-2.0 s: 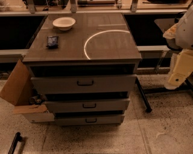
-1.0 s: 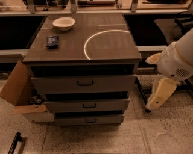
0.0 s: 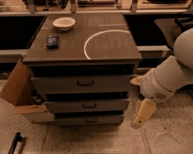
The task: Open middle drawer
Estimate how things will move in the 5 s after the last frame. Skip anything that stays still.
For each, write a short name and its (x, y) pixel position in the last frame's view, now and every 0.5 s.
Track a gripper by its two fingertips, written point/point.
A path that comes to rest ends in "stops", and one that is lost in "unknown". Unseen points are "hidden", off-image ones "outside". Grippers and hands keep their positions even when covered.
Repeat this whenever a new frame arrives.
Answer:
robot gripper: (131, 81)/(134, 127) (127, 90)/(130, 132) (124, 100)/(126, 138) (121, 105)/(123, 140) (117, 103)/(121, 135) (114, 100)/(119, 130) (112, 98)/(115, 127) (110, 96)/(113, 124) (108, 95)/(111, 122) (108, 97)/(109, 121) (108, 99)/(108, 118)

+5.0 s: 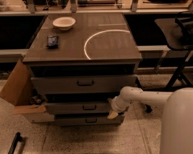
gray drawer with black handle: (87, 105) (87, 110) (87, 110) (87, 111) (87, 111) (87, 111) (87, 111) (87, 111) (87, 111) (87, 111) (87, 113)
robot gripper: (108, 99)/(108, 118) (108, 108)/(108, 118) (108, 110)/(108, 116) (108, 110)/(108, 117) (108, 110)/(108, 117) (108, 108)/(109, 119) (108, 100)/(111, 126) (108, 100)/(112, 128) (108, 105)/(114, 132) (109, 110)/(114, 132) (109, 113)/(110, 125)

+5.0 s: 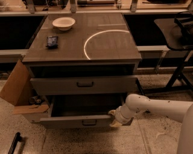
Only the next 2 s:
gray drawer with black handle: (87, 113) (87, 116) stops
robot gripper: (109, 113)/(110, 125) (109, 119)/(111, 129) (110, 119)/(113, 130) (112, 115)/(115, 131) (113, 112)/(118, 132)

